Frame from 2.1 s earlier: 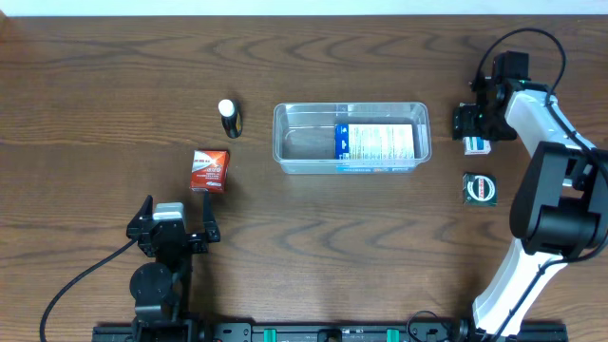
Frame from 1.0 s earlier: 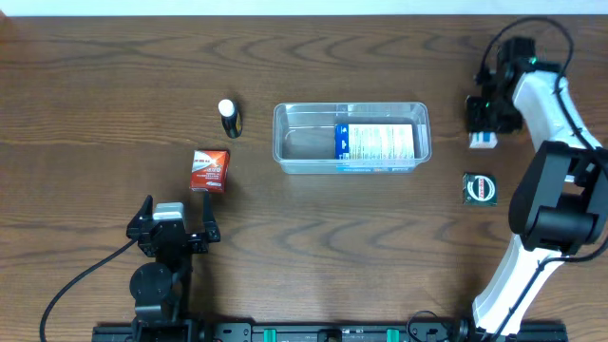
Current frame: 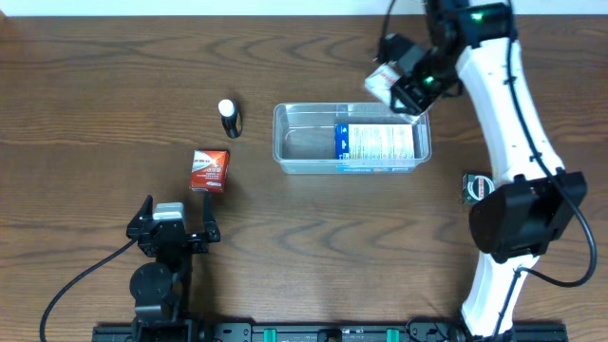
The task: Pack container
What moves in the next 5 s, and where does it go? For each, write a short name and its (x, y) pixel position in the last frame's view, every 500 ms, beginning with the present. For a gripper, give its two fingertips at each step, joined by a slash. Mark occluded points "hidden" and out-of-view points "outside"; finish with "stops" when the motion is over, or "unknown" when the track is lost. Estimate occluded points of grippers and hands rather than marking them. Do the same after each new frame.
white Panadol box: (393, 93) (388, 112) (382, 132) (379, 144) (379, 144) (379, 144) (379, 144) (379, 145) (379, 147) (378, 151) (376, 155)
robot's right gripper: (394, 108)/(406, 96) (376, 132)/(380, 114) (376, 144)/(378, 128) (377, 133)/(377, 133) (378, 126)/(378, 126) (380, 130)/(380, 130) (379, 127)/(379, 127) (380, 132)/(380, 132) (381, 136)/(381, 136) (377, 140)/(377, 140) (375, 143)/(375, 143)

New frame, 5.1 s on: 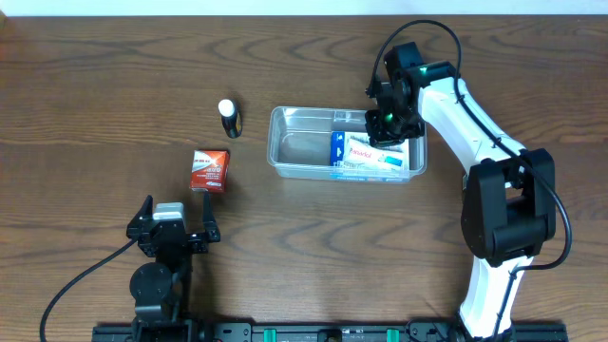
robot's right gripper: (373, 144)/(373, 144) (372, 147)/(372, 147) (371, 147)/(371, 147) (364, 129)/(364, 129) (335, 142)/(335, 142) (340, 145)/(340, 145) (336, 153)/(336, 153) stops

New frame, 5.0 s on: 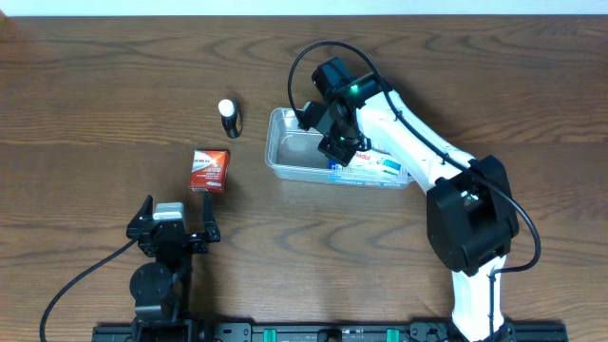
white Panadol box: (372, 161) (372, 161) (372, 162) (381, 163) (383, 162) (384, 162) (383, 164) (382, 171) stops
robot's right gripper: (336, 153)/(336, 153) (339, 156)/(339, 156) (341, 159)/(341, 159) (354, 162)/(354, 162) (343, 153)/(343, 153) (373, 135)/(373, 135) (376, 150)/(376, 150) (381, 162)/(381, 162) (383, 145)/(383, 145) (385, 152)/(385, 152) (386, 199)/(386, 199)

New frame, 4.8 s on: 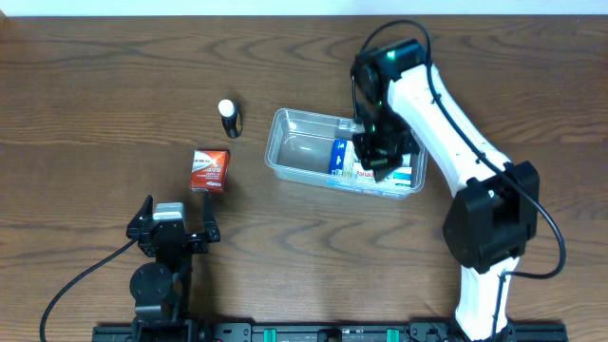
robot's right gripper: (377, 181)/(377, 181) (391, 210)/(391, 210) (405, 207)/(405, 207) (408, 186)/(408, 186) (427, 186)/(427, 186) (497, 180)/(511, 186) (473, 183)/(518, 199) (466, 185)/(510, 197) (460, 182)/(504, 192) (466, 187)/(493, 192) (466, 185)/(495, 191)

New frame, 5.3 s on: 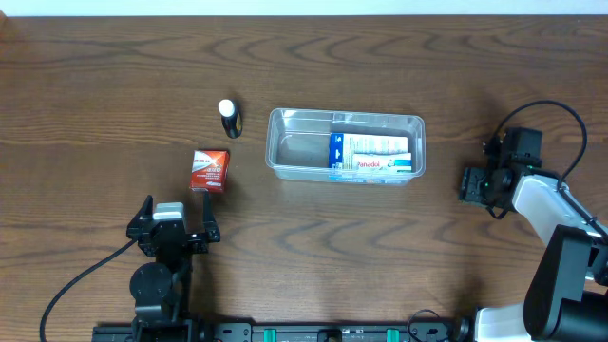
dark green box with white ring: (478, 188) (478, 188) (484, 172) (430, 116) (372, 115) (363, 127) (368, 134) (371, 137) (373, 138) stops
robot's right gripper: (465, 187)/(494, 194) (466, 188)/(491, 194) (470, 170)/(495, 177) (419, 103)/(447, 104) (349, 119)/(374, 117) (348, 127)/(374, 124) (358, 141)/(384, 138) (362, 140)/(391, 138) (361, 140)/(392, 138) (376, 144)/(376, 144) (421, 130)/(425, 131)

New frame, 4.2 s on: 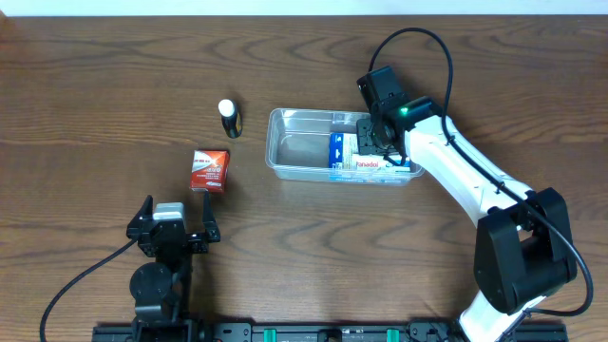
robot's left gripper: (149, 196)/(202, 193) (149, 196)/(202, 193) (149, 196)/(202, 193) (149, 196)/(202, 193) (149, 196)/(202, 193) (149, 196)/(202, 193) (167, 189)/(219, 194) (162, 154)/(218, 163) (176, 148)/(223, 151) (185, 167)/(228, 169) (183, 162)/(225, 165)
robot's right gripper: (366, 140)/(387, 139) (376, 144)/(376, 144) (455, 129)/(502, 140) (500, 132)/(549, 152) stops

